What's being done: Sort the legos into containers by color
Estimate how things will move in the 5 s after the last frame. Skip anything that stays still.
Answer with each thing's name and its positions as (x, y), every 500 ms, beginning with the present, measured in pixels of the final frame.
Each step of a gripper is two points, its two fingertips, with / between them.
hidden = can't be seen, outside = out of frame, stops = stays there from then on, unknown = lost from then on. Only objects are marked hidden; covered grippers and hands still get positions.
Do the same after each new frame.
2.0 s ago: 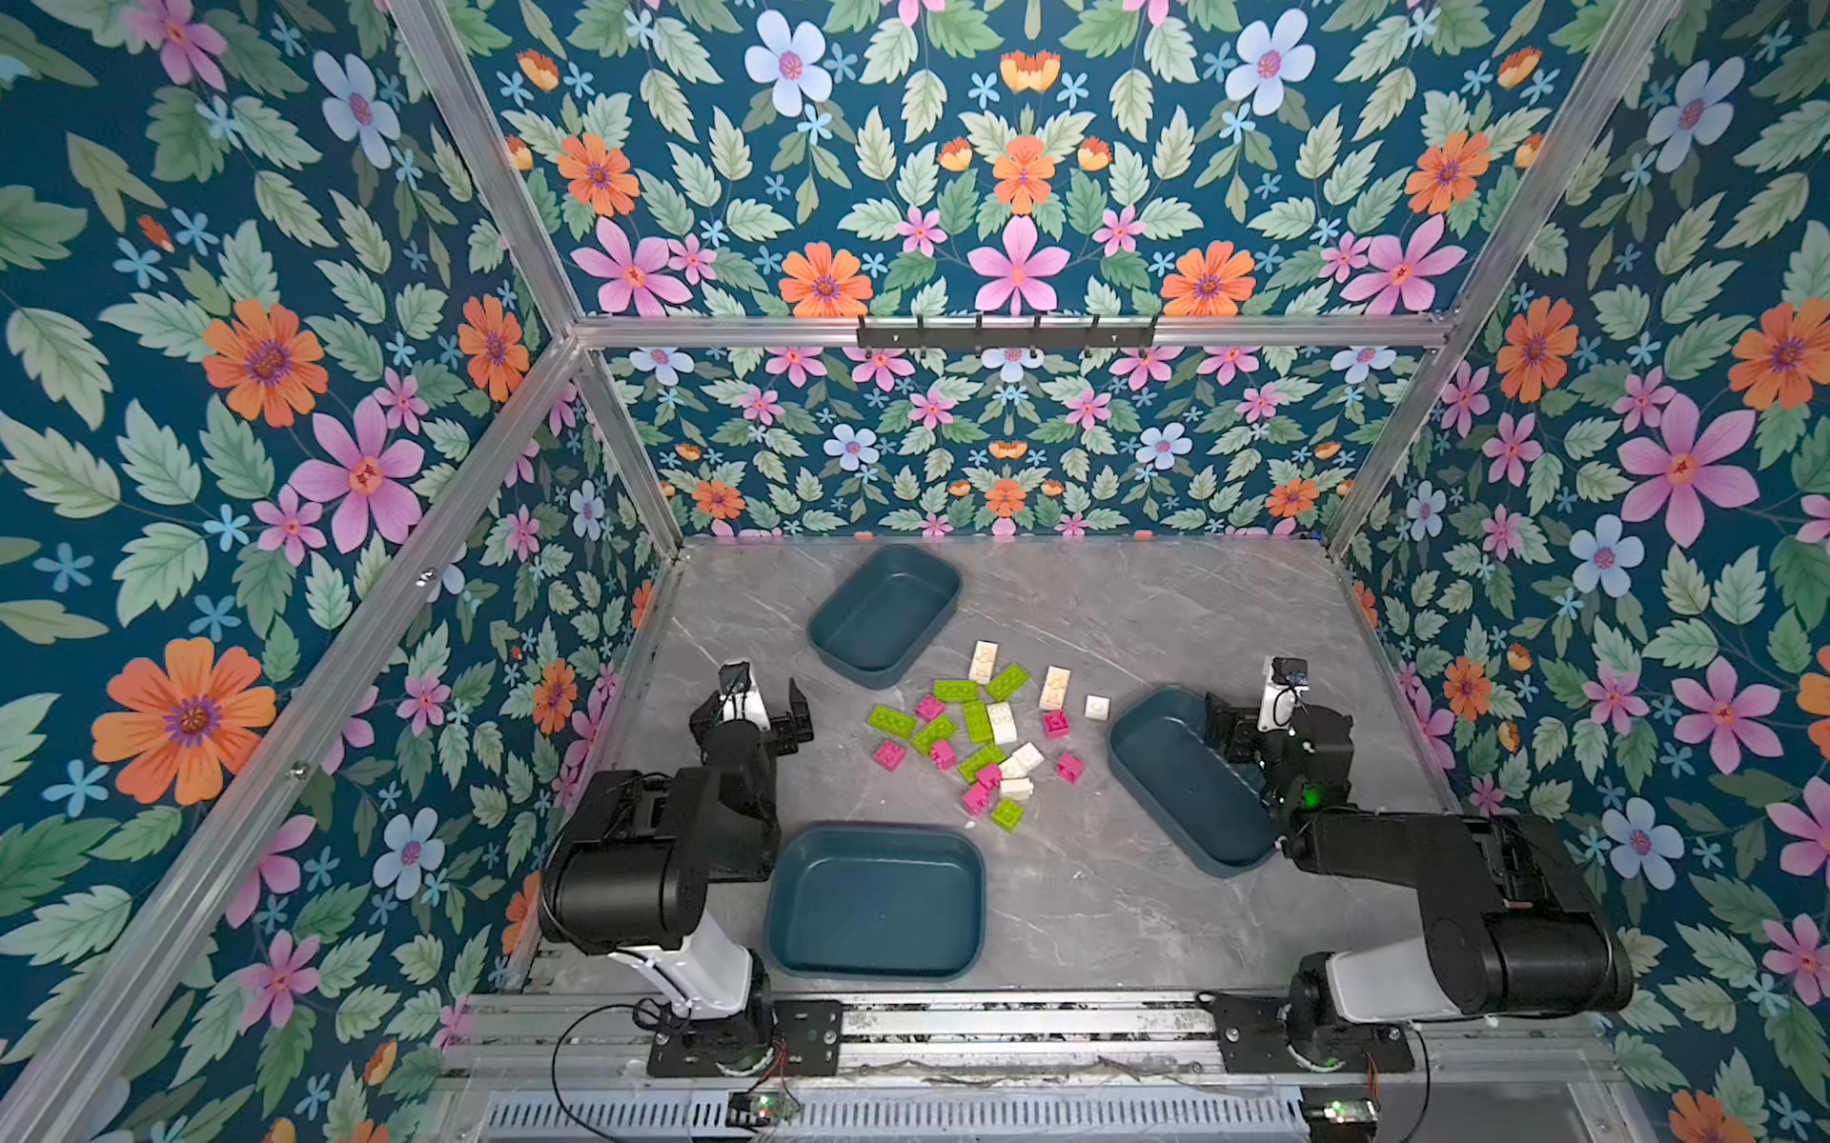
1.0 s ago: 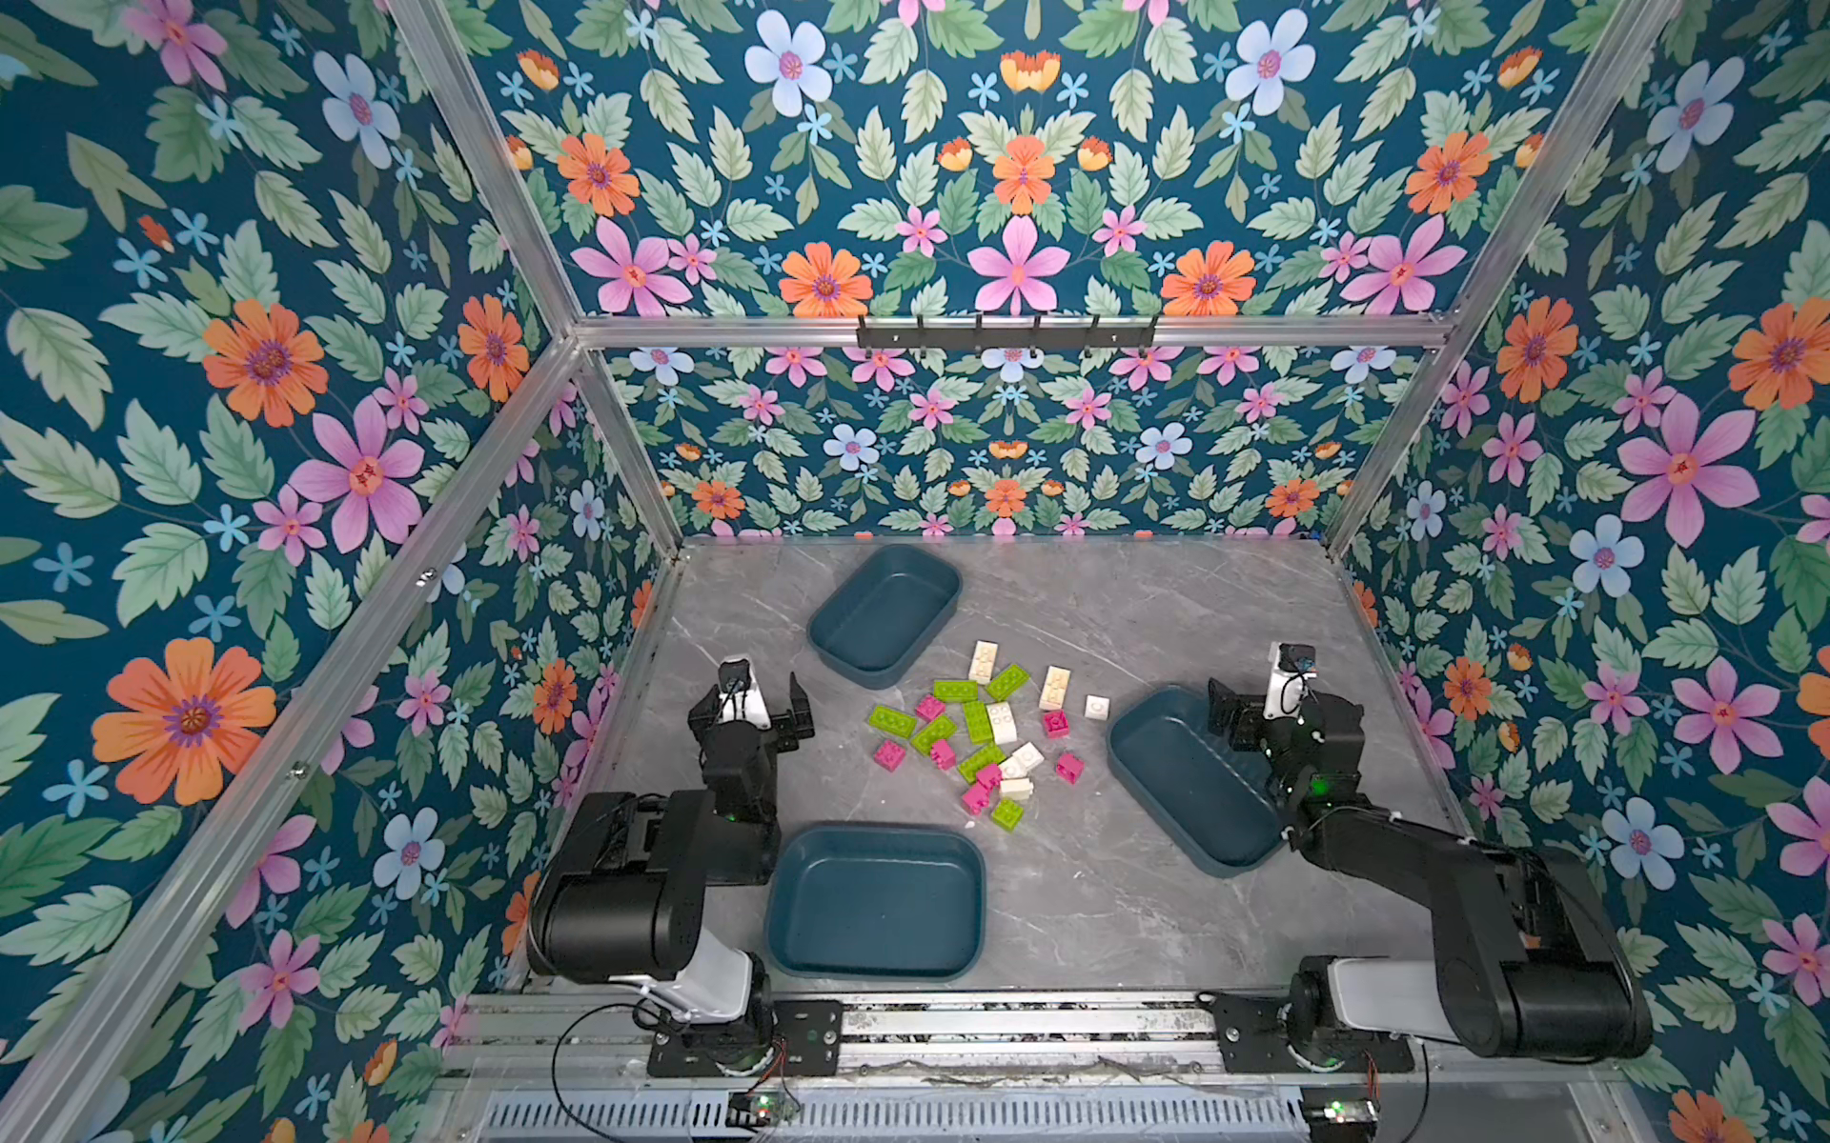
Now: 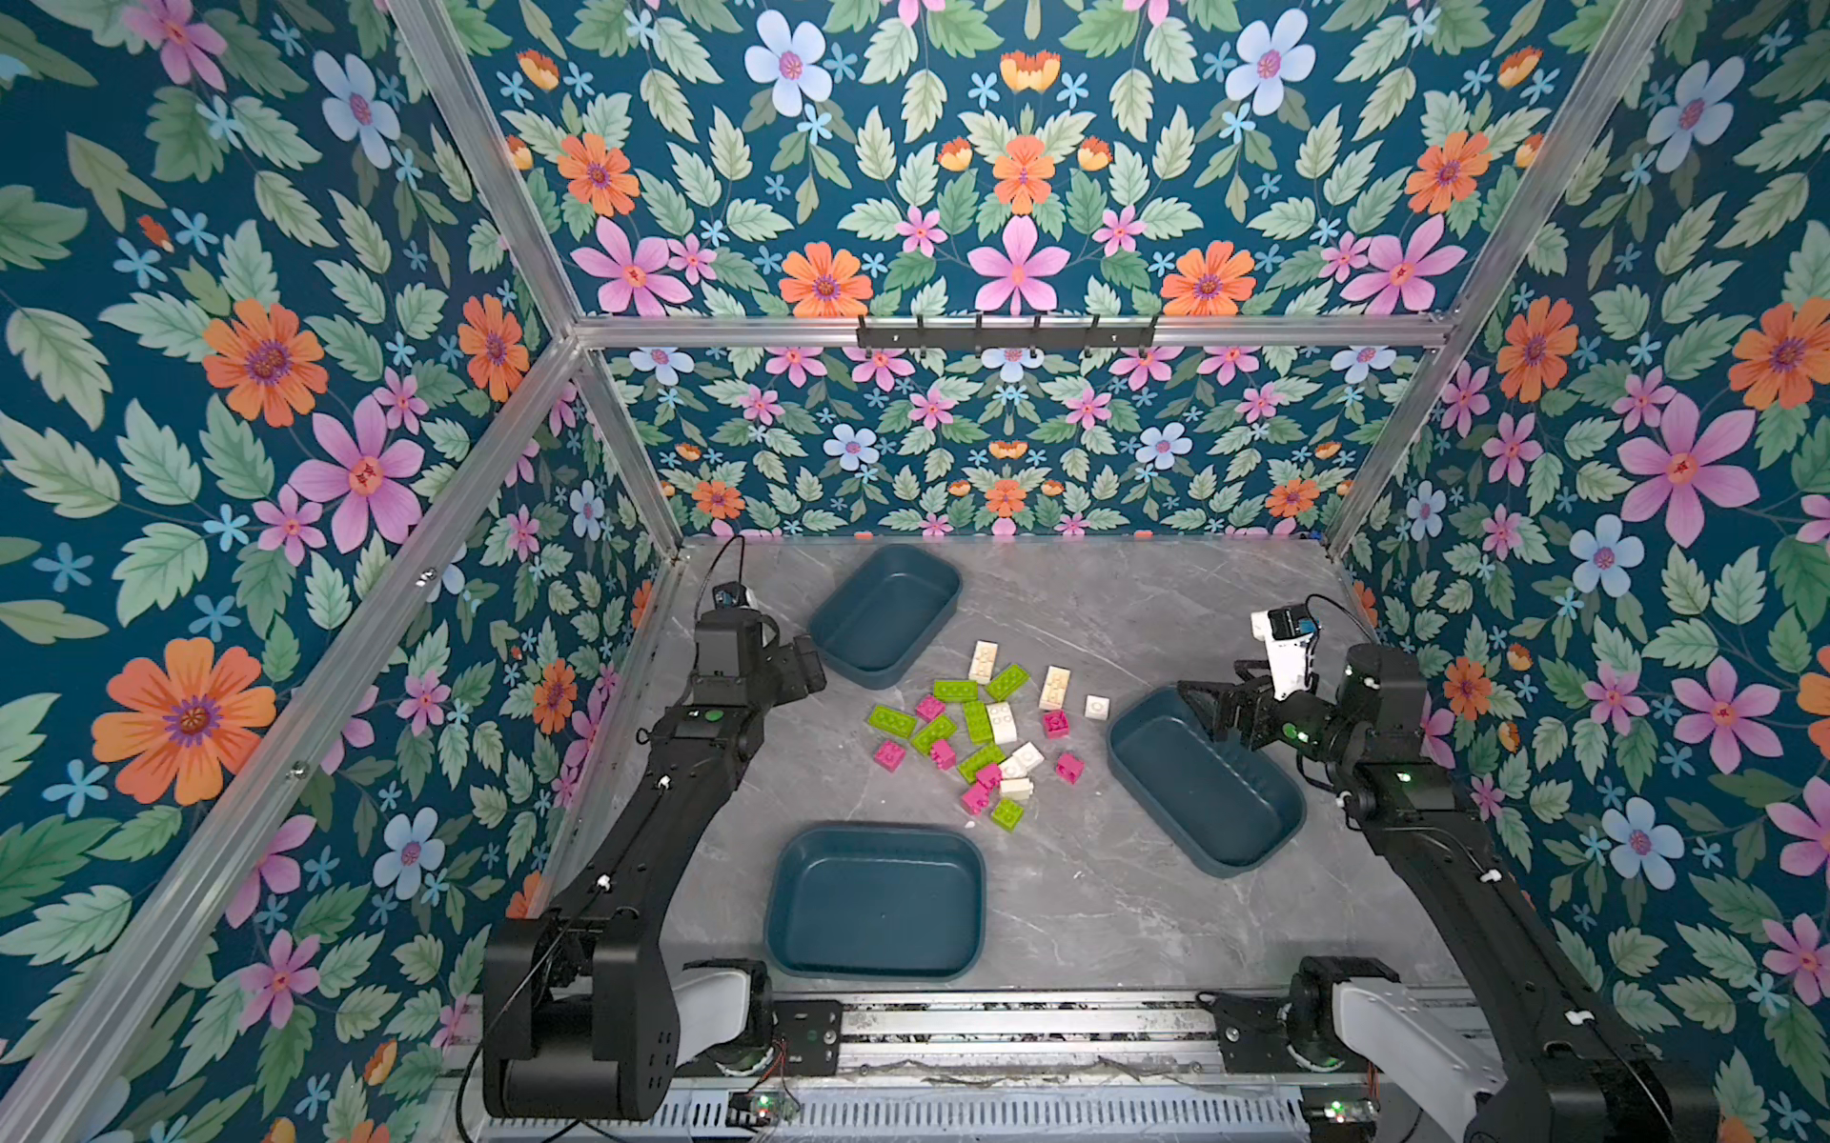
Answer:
green lego brick: (892, 720) (892, 720) (892, 720) (892, 720) (892, 720) hidden hidden hidden hidden hidden (852, 634)
robot's left gripper: (742, 667)/(808, 649) (800, 702)/(857, 671) (854, 720)/(894, 692) (874, 722)/(902, 699) (877, 726)/(902, 705) (874, 735)/(897, 716) (874, 732)/(889, 720) (862, 654)/(881, 646) (843, 622)/(863, 620) (828, 617)/(877, 617) (862, 723)/(914, 720)
robot's right gripper: (1178, 685)/(1230, 666) (1136, 721)/(1174, 698) (1131, 723)/(1168, 703) (1126, 730)/(1158, 709) stops

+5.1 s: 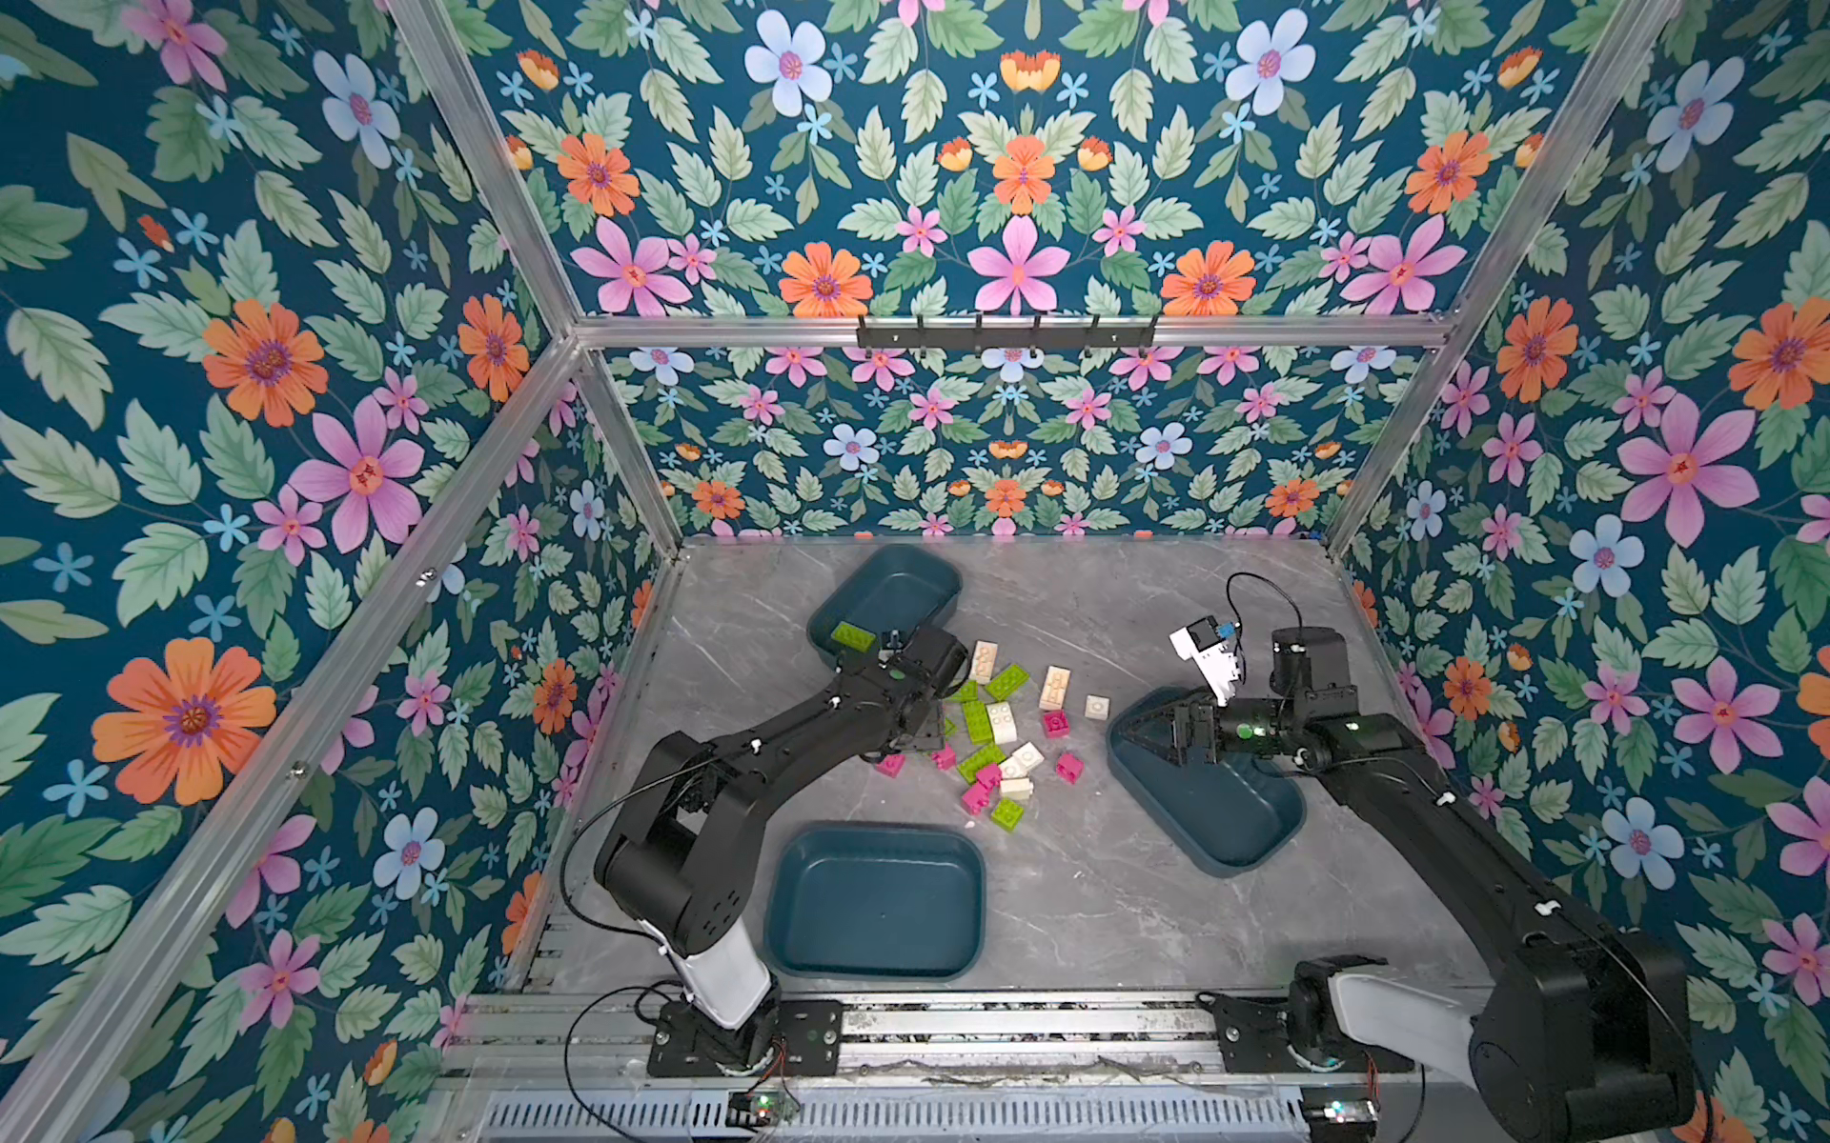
pink lego brick: (889, 760) hidden hidden hidden hidden (815, 909) stops
robot's left gripper: (864, 732)/(916, 730) (867, 759)/(906, 767) (875, 759)/(895, 764) (846, 760)/(869, 761) (812, 855)/(837, 853) (785, 856)/(837, 849) (874, 742)/(929, 747) (899, 696)/(945, 708) (905, 700)/(943, 712) (904, 702)/(931, 710) (914, 682)/(932, 687)

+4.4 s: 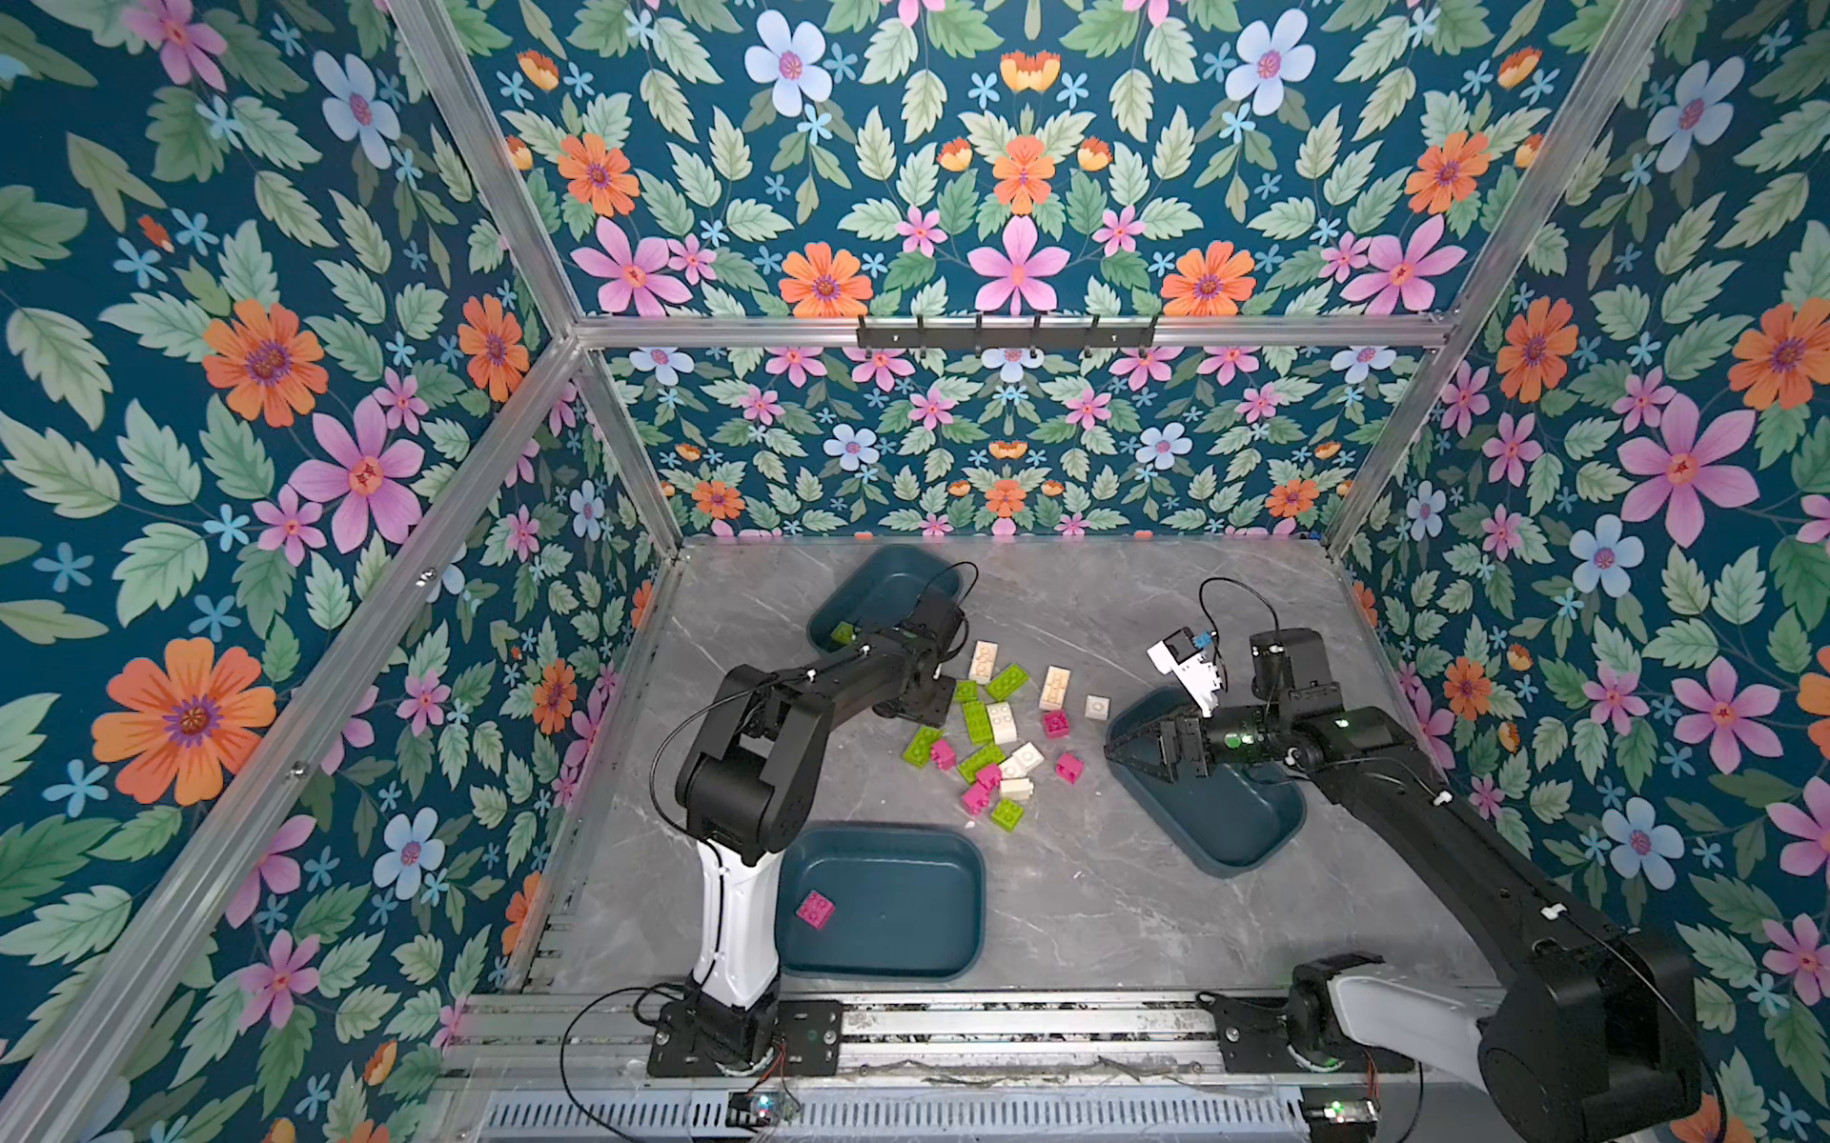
robot's left gripper: (901, 703)/(929, 712) (913, 692)/(931, 697) (897, 660)/(917, 665) (846, 800)/(869, 800) (814, 859)/(848, 857) (845, 794)/(894, 792) (884, 763)/(929, 774) (887, 748)/(927, 763) (906, 740)/(925, 746) (878, 666)/(899, 671) (859, 600)/(880, 604)

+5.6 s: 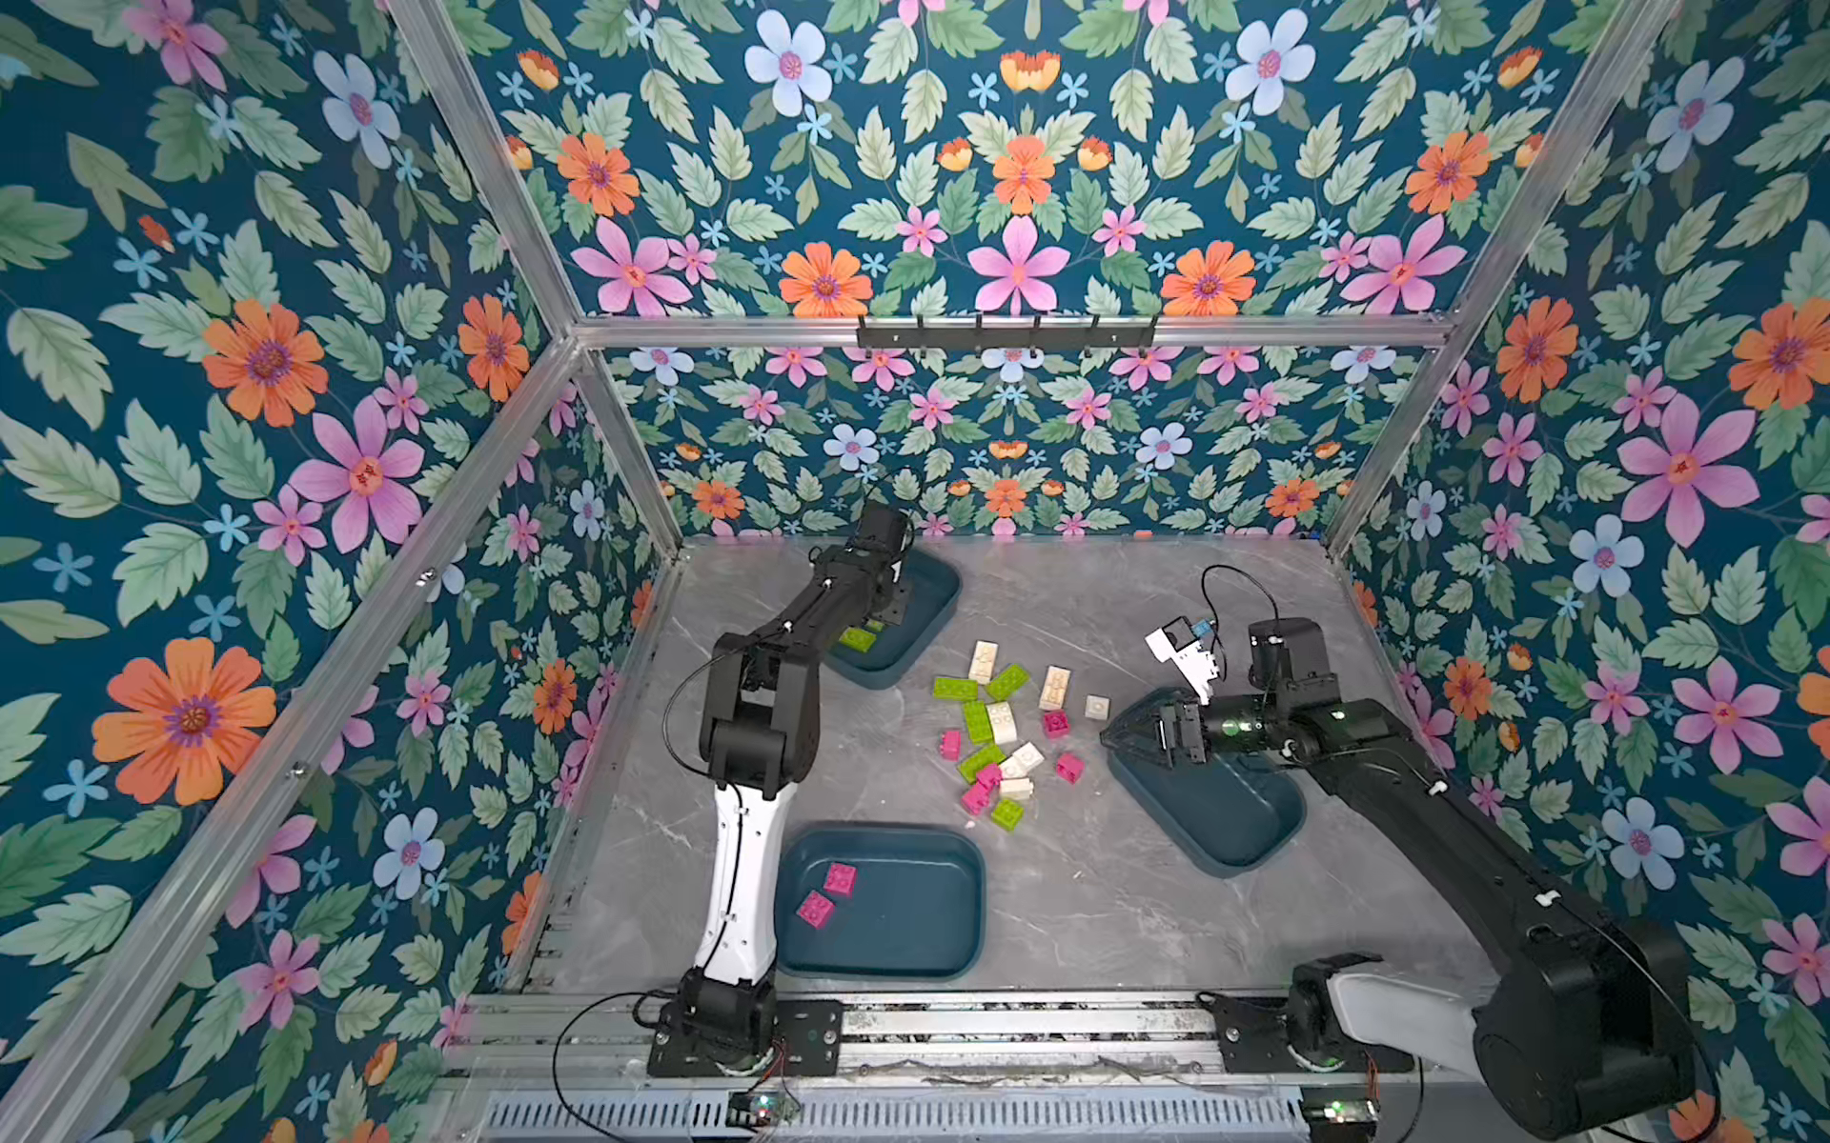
robot's left gripper: (859, 595)/(887, 604) (849, 584)/(891, 598) (896, 660)/(944, 666) (913, 691)/(957, 669) (927, 699)/(960, 669) (932, 698)/(960, 670) (926, 707)/(950, 684) (921, 716)/(948, 694) (916, 690)/(955, 673) (924, 670)/(961, 692) (936, 689)/(957, 719)

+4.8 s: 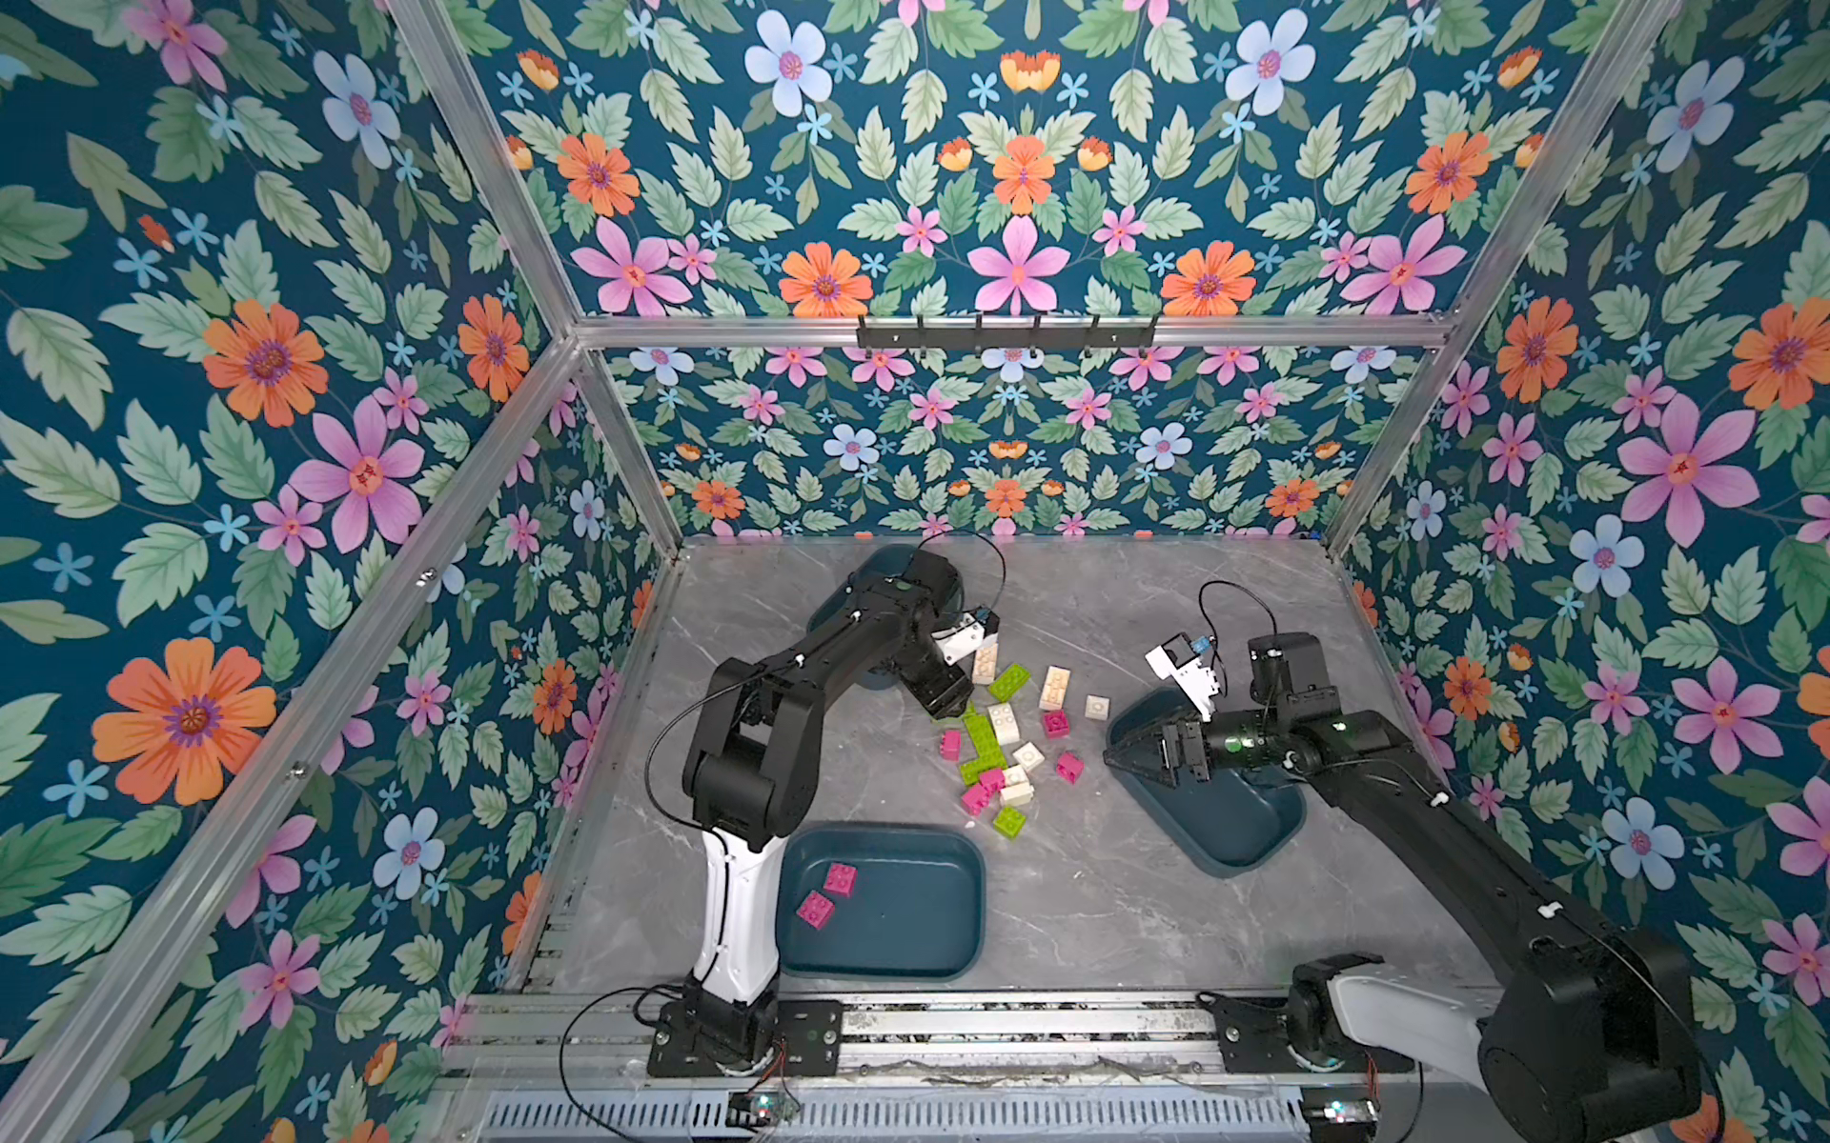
green lego brick: (952, 709) hidden hidden hidden hidden (895, 629) hidden (895, 629) stops
robot's left gripper: (934, 684)/(960, 714) (934, 694)/(952, 723) (941, 701)/(951, 719) (945, 662)/(954, 677) (891, 600)/(904, 611) (879, 610)/(904, 626) (885, 609)/(921, 625) (934, 709)/(973, 720) (930, 748)/(966, 756) (941, 745)/(955, 748) (924, 739)/(940, 742)

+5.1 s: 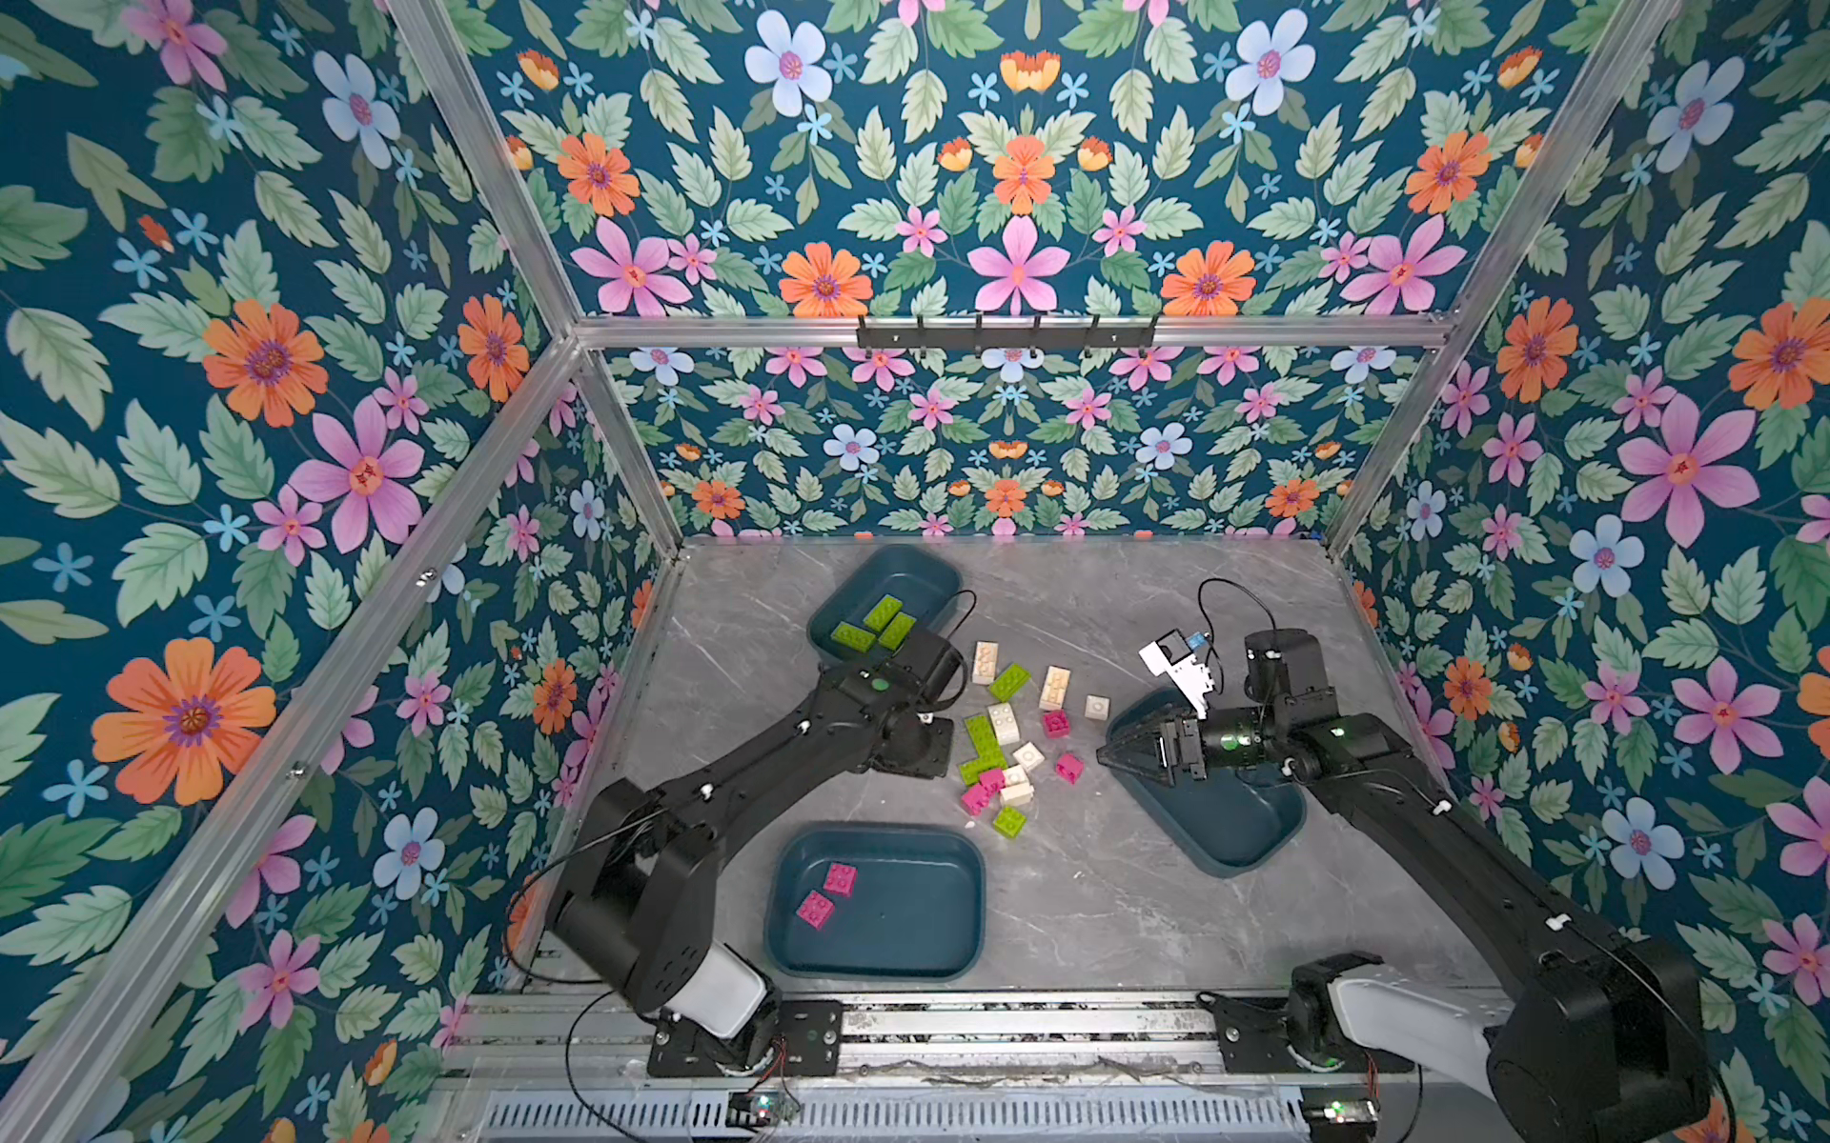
green lego brick: (981, 734) (981, 734) (981, 734) (981, 734) (981, 734) hidden hidden (969, 737) (963, 717) (903, 650) (871, 644)
robot's left gripper: (913, 758)/(929, 761) (866, 869)/(884, 869) (849, 850)/(891, 850) (915, 749)/(961, 752) (951, 729)/(986, 728) (959, 736)/(991, 734) (965, 736)/(993, 734) (954, 732)/(978, 733) (950, 720)/(969, 722) (898, 622)/(916, 625) (874, 625)/(891, 631)

